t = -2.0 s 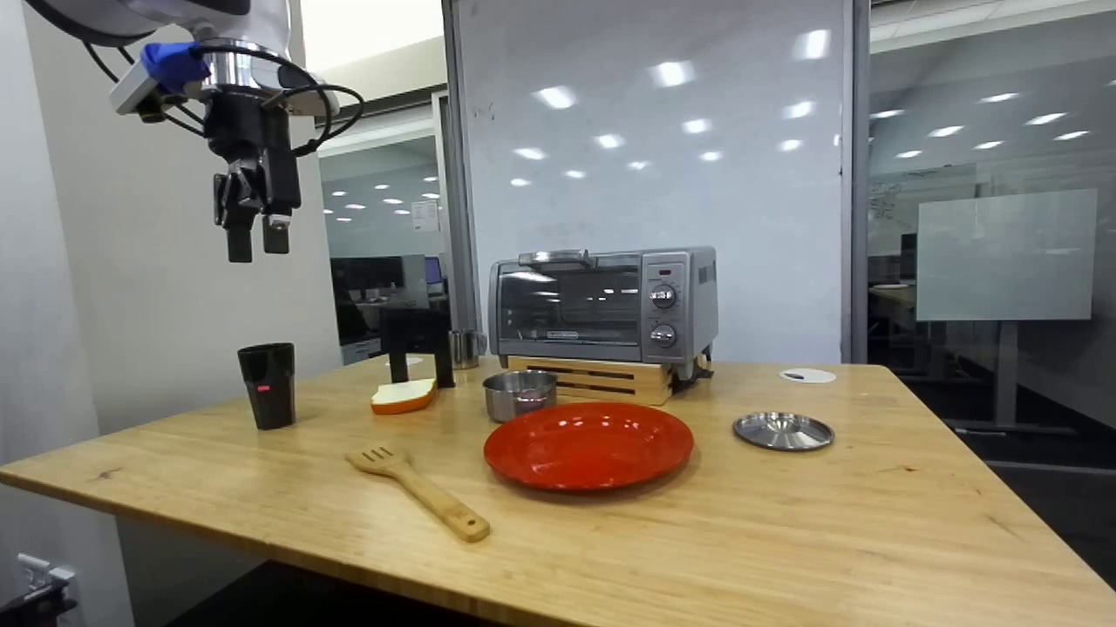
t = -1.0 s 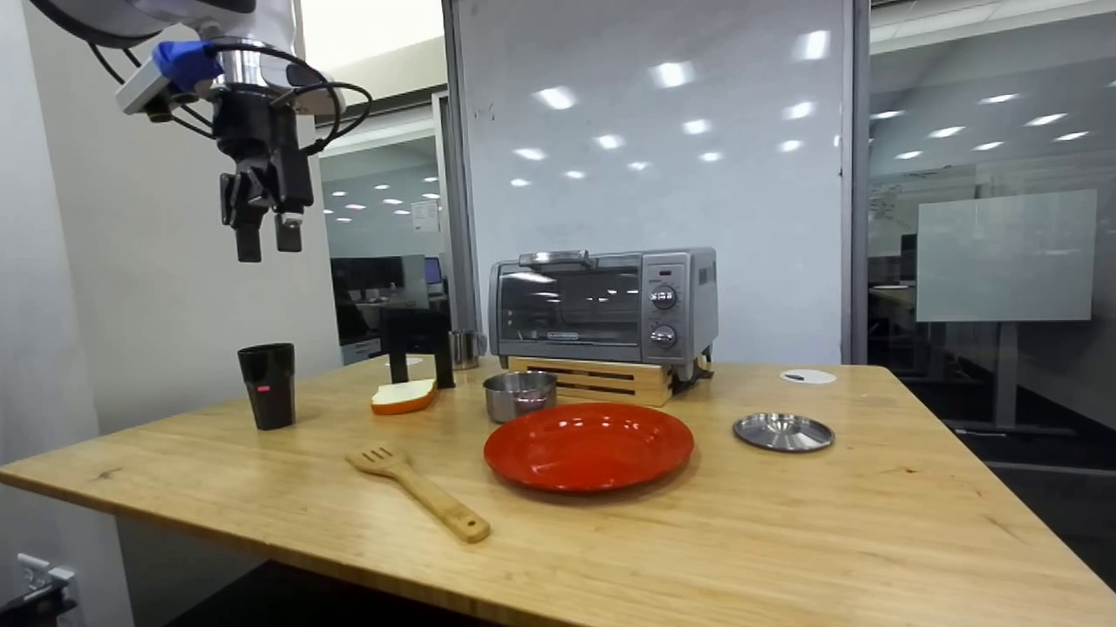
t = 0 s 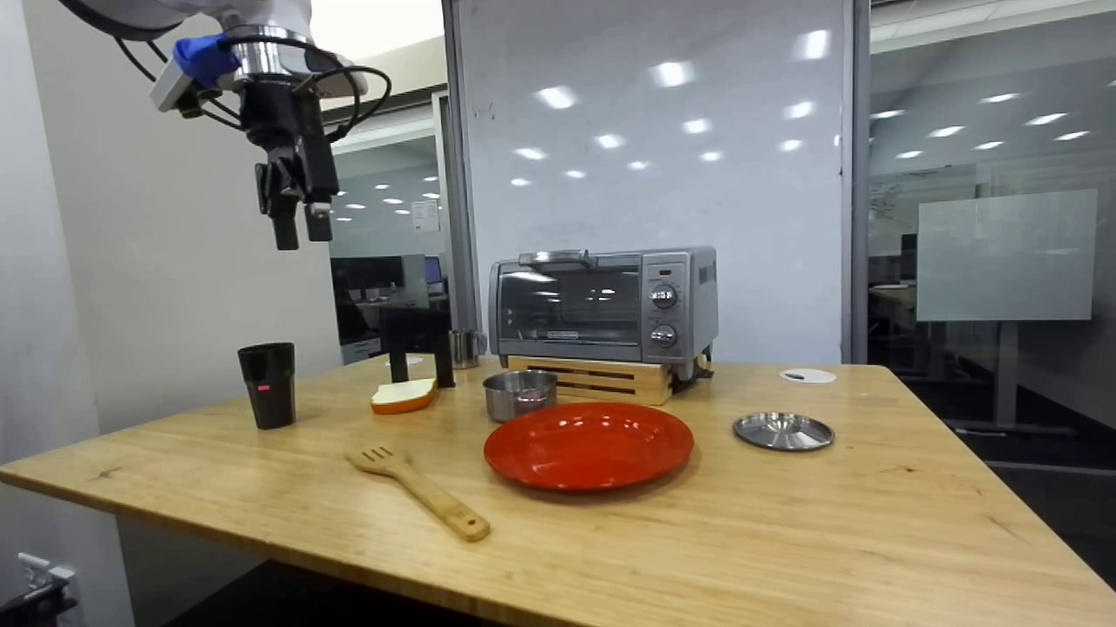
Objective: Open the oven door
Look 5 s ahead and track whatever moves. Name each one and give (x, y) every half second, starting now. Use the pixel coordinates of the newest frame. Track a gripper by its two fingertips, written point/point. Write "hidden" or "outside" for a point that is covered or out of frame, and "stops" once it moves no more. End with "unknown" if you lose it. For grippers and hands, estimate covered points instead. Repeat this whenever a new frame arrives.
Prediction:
gripper: (321, 242)/(290, 250) (398, 223)/(343, 239) (460, 245)/(400, 279) (501, 239)/(460, 287) (509, 195)/(494, 248) (509, 176)/(498, 231) (509, 175)/(498, 231) (514, 175)/(506, 231) (538, 192)/(531, 246) (533, 211)/(523, 261) (539, 218)/(528, 267)

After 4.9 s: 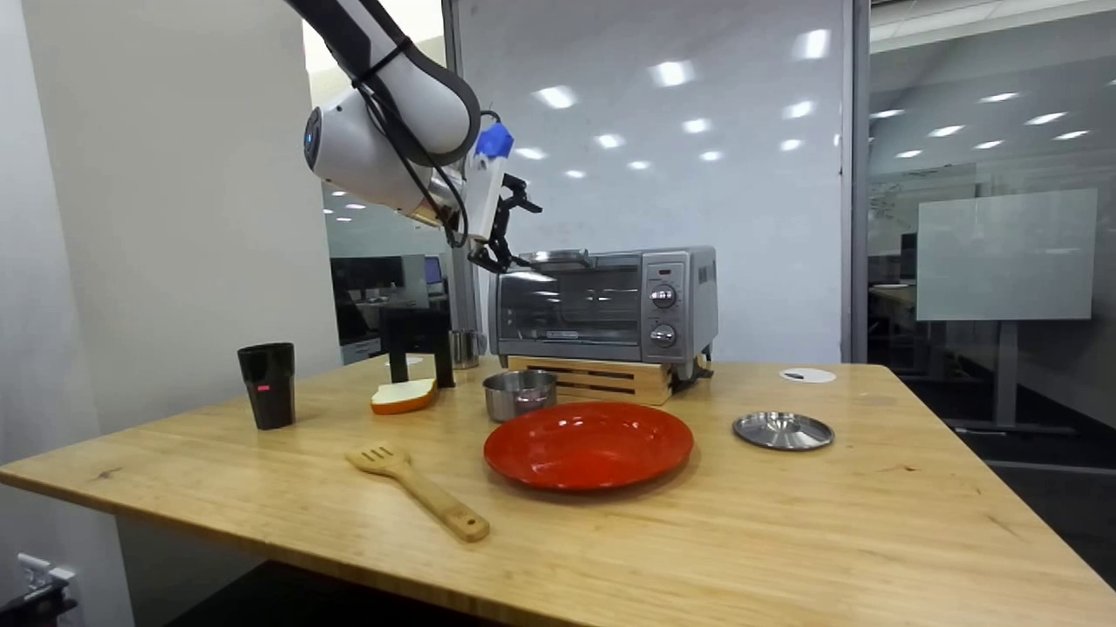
gripper: (536, 215)/(526, 264) (541, 231)/(528, 279) (538, 233)/(525, 279) (550, 245)/(537, 290) (543, 257)/(528, 300) (534, 261)/(517, 303) (540, 267)/(522, 309) (547, 269)/(529, 311) (542, 277)/(522, 319) stops

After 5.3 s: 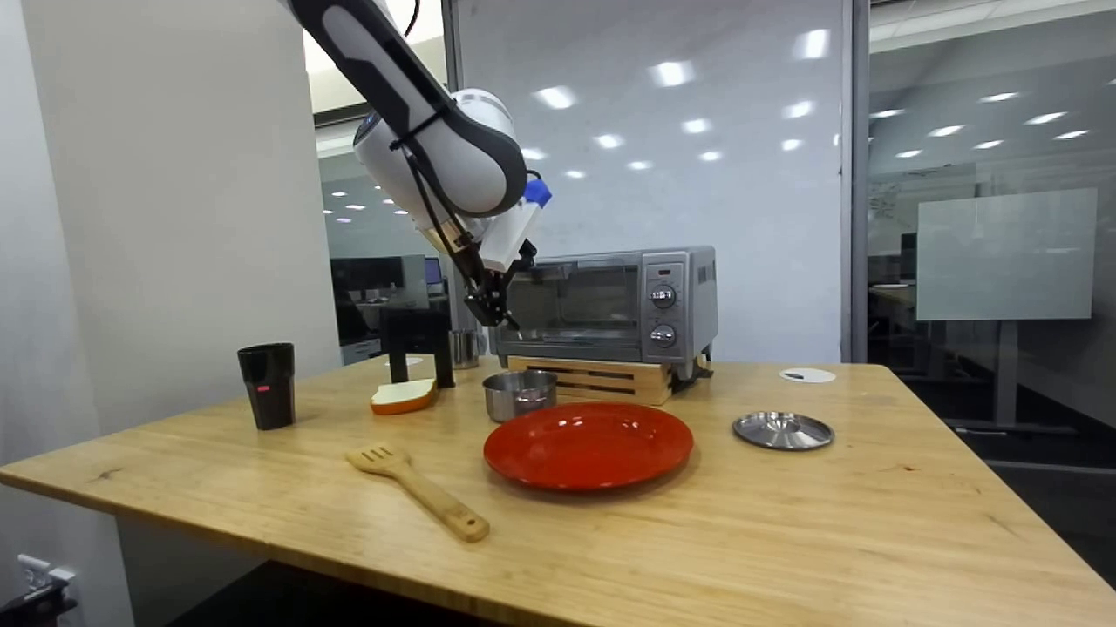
glass oven door: (560, 310) (556, 313) (554, 316) (552, 318) (551, 322) (549, 329) (546, 336) (546, 340) (544, 341) (542, 353) (542, 369)
gripper: (536, 287)/(515, 329) (531, 298)/(508, 339) (524, 310)/(499, 352) (521, 313)/(496, 355) (516, 320)/(489, 362) (507, 332)/(478, 374) (498, 341)/(467, 383) (494, 348)/(462, 390) (493, 351)/(460, 393) (485, 354)/(451, 396) (461, 320)/(427, 361)

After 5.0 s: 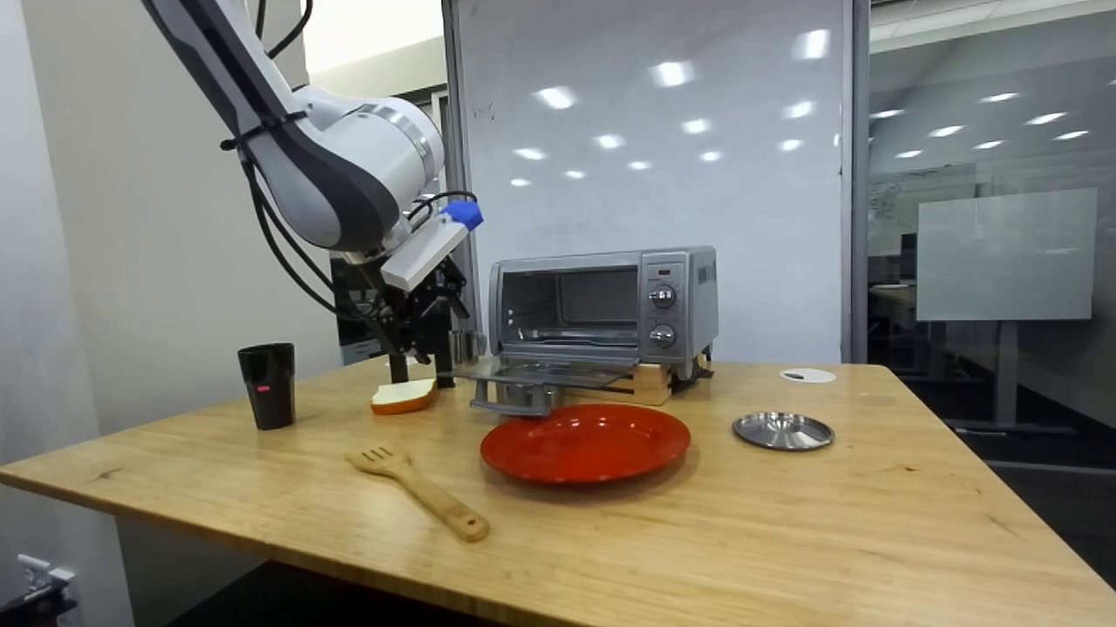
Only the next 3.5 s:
gripper: (461, 320)/(427, 361) (471, 279)/(439, 322) (502, 205)/(477, 257) (528, 189)/(503, 249) (521, 238)/(484, 295) (500, 282)/(454, 313) (492, 274)/(443, 289) (489, 269)/(439, 284)

